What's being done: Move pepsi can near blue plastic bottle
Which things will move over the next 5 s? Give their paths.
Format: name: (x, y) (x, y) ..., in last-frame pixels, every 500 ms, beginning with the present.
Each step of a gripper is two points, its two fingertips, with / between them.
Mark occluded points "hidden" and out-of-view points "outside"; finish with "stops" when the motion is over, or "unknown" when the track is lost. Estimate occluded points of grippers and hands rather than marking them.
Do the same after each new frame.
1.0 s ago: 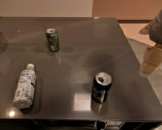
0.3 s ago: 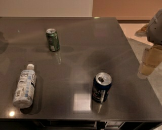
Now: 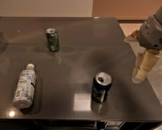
blue Pepsi can: (102, 88) (102, 88) (102, 88) (101, 88) (101, 89) (96, 84) (87, 78) (73, 76) (63, 76) (55, 77) (50, 78)
robot gripper: (125, 40)/(136, 82) (111, 51)/(128, 92) (101, 60)/(122, 102) (96, 69)/(113, 104) (94, 78)/(103, 97) (90, 72)/(97, 91) (81, 66)/(86, 84) (68, 63)/(72, 82) (58, 62)/(60, 82) (51, 63)/(53, 82) (45, 64)/(47, 83)

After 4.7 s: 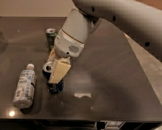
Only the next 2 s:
blue Pepsi can: (53, 77) (49, 79) (45, 79) (44, 80) (45, 81)
robot gripper: (48, 63)/(50, 83) (43, 64)/(45, 84) (40, 65)/(41, 85) (37, 66)/(40, 88) (36, 66)/(44, 94)

